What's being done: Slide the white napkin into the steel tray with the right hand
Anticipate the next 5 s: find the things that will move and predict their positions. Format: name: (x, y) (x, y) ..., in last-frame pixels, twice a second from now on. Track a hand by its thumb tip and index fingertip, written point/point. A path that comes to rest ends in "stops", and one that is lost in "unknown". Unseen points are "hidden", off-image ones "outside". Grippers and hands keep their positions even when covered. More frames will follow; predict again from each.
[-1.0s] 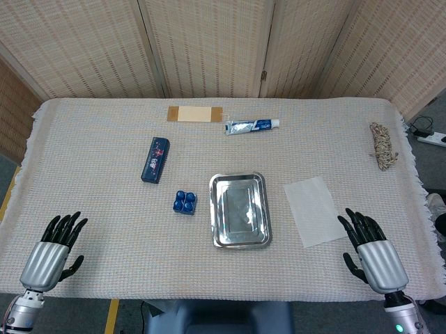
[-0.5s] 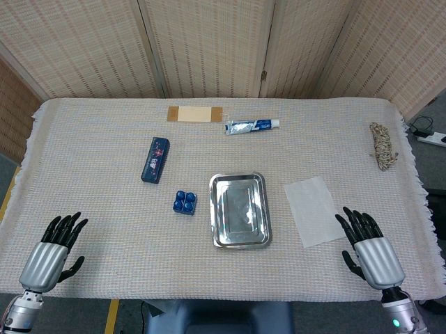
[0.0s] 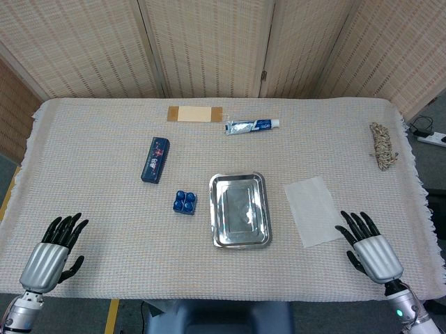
white napkin: (314, 212) (314, 212) (314, 212) (314, 212) (314, 213) (313, 216) (309, 201) (289, 188) (253, 196) (236, 201) (235, 205)
left robot hand: (82, 257)/(88, 221) (80, 255)/(86, 221) (79, 253)/(85, 219) (78, 252)/(83, 218) (77, 251)/(83, 217) (78, 251)/(83, 217) (78, 251)/(84, 217) (78, 252)/(83, 218) (75, 252)/(79, 218) stops
right robot hand: (348, 252)/(336, 227) (353, 250)/(341, 227) (343, 245)/(332, 222) (337, 242)/(325, 220) (333, 241)/(323, 219) (332, 241)/(327, 229) (329, 229)/(324, 214) (308, 218)/(304, 202) (269, 223)/(268, 208) (250, 228)/(249, 211) (247, 234)/(242, 207)

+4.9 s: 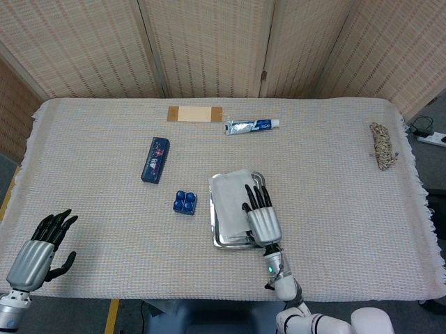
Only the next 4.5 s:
right robot hand: (247, 232)/(244, 209) (247, 239)/(236, 196) (243, 239)/(234, 198) (238, 240)/(229, 199) (242, 240)/(232, 199) (245, 239)/(233, 200) (249, 237)/(238, 199) (252, 244)/(240, 207) (248, 239)/(236, 199) (293, 232)/(285, 190)

